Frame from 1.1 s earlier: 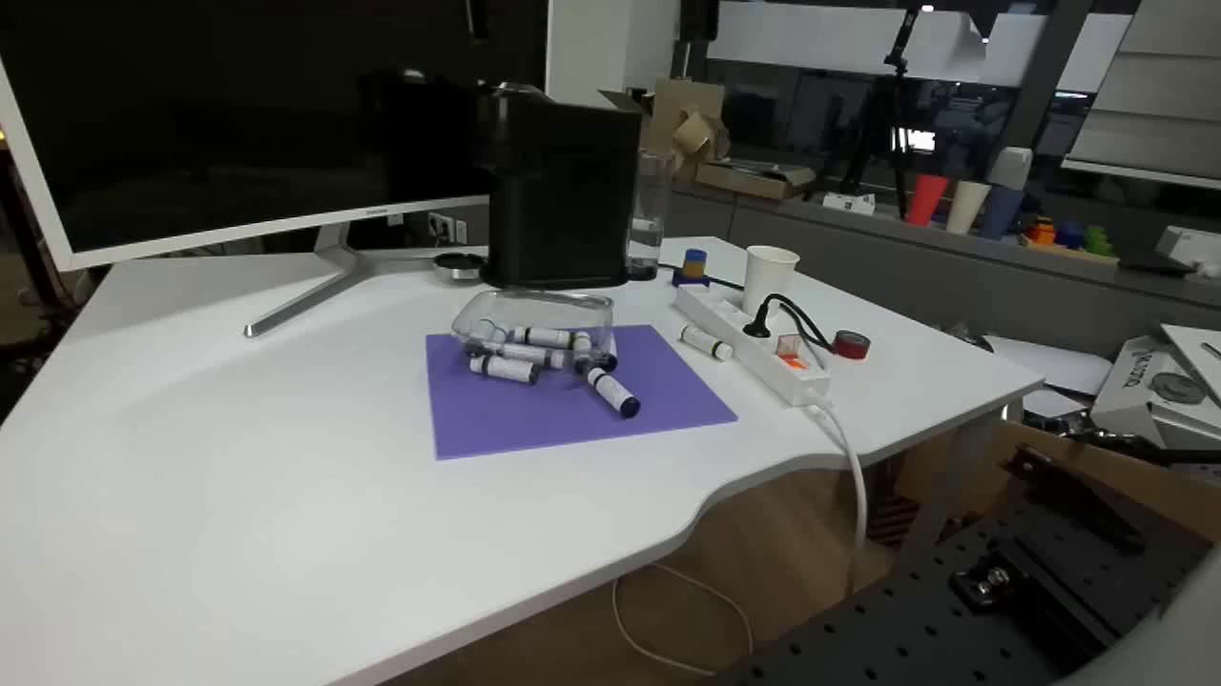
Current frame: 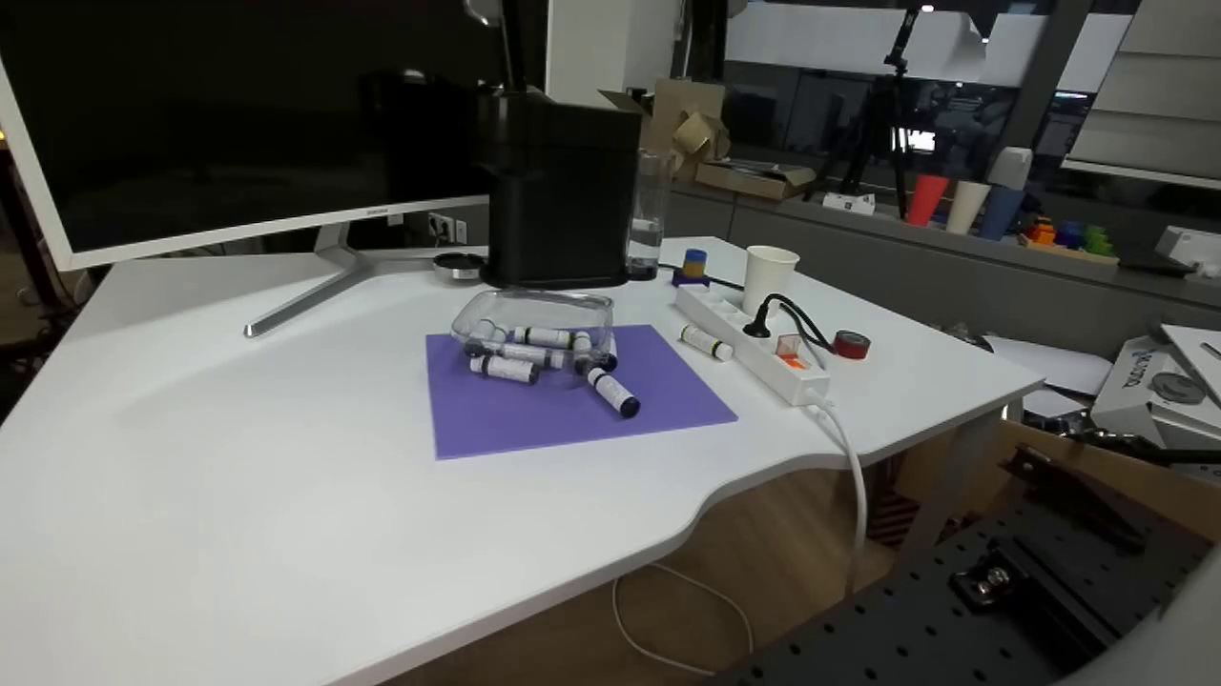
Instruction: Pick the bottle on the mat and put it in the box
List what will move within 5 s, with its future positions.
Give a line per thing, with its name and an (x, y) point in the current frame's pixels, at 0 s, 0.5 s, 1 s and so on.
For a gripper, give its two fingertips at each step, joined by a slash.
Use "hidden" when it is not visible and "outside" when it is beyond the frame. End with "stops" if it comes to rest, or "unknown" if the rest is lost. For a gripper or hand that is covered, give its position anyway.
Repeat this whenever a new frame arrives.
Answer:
small white bottle with dark cap: (610, 391) (610, 391) (610, 391) (610, 391) (610, 391) (610, 391) (610, 391) (631, 374) (658, 352) (664, 297) (626, 279)
gripper: (697, 77)/(527, 86) (689, 193)/(571, 205) (721, 292)/(633, 291) (728, 290)/(647, 300) (708, 302)/(648, 328) (664, 348)/(609, 376) (645, 376)/(602, 398) (628, 386)/(612, 394) (664, 354)/(647, 361) (679, 289)/(662, 295) (638, 269)/(623, 275)

